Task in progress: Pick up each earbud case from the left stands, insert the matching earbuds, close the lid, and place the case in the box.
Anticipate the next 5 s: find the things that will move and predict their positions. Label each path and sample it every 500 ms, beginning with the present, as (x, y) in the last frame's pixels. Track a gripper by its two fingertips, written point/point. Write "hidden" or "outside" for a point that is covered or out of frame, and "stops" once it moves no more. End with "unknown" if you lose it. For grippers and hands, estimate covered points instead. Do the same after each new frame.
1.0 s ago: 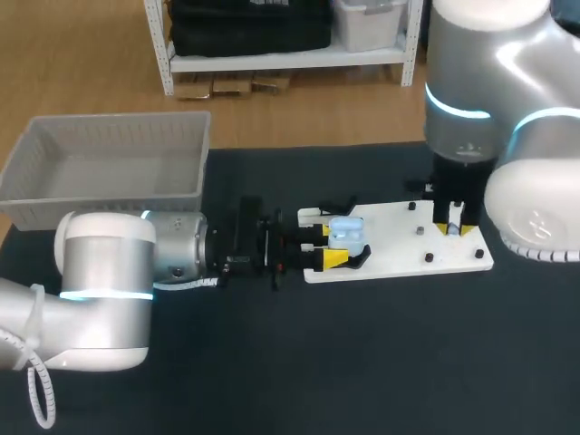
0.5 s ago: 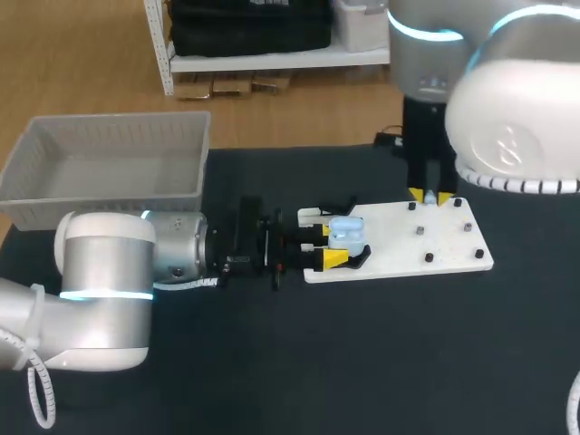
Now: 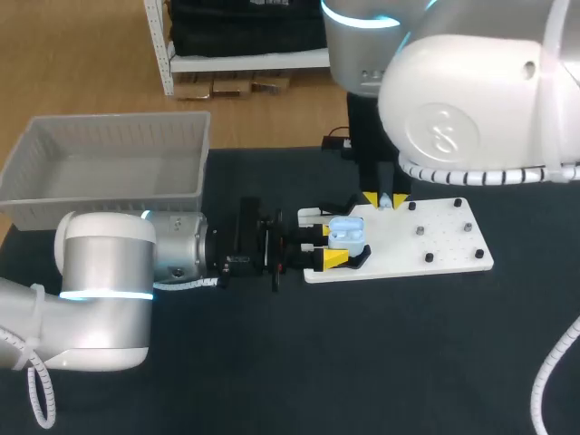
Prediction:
light blue earbud: (385, 202) (372, 204) (338, 215) (333, 215) (335, 213) (336, 218) (337, 223) (338, 227) (340, 228) stops
robot's right gripper: (384, 206)/(396, 207) (371, 208)/(383, 208) (336, 219)/(348, 216) (331, 219)/(342, 216) (333, 216)/(344, 212) (338, 218)/(348, 213) (332, 226)/(342, 221) (333, 230)/(342, 225) (335, 229)/(345, 224) stops

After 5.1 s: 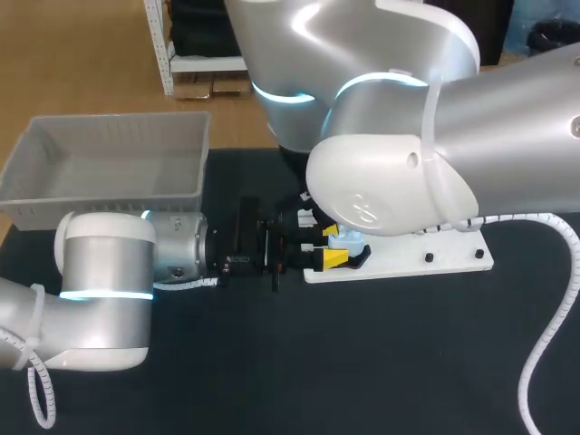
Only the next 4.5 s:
light blue earbud case: (346, 237) (346, 237) (346, 237) (346, 237) (346, 237) (346, 237) (342, 234) (336, 231) (240, 154) (169, 110)
robot's left gripper: (346, 240)/(346, 252) (346, 240)/(347, 252) (346, 240)/(347, 252) (346, 240)/(346, 252) (346, 240)/(346, 252) (346, 240)/(346, 252) (346, 240)/(346, 252) (335, 230)/(336, 241) (236, 152)/(239, 163) (164, 114)/(171, 121)
robot's right gripper: (339, 231)/(349, 226) (338, 230)/(348, 225) (338, 232)/(347, 227) (332, 232)/(350, 223) (341, 205)/(379, 197) (345, 214)/(402, 205) (353, 222)/(413, 215) (348, 187)/(412, 179) (361, 189)/(425, 182) (361, 190)/(425, 182)

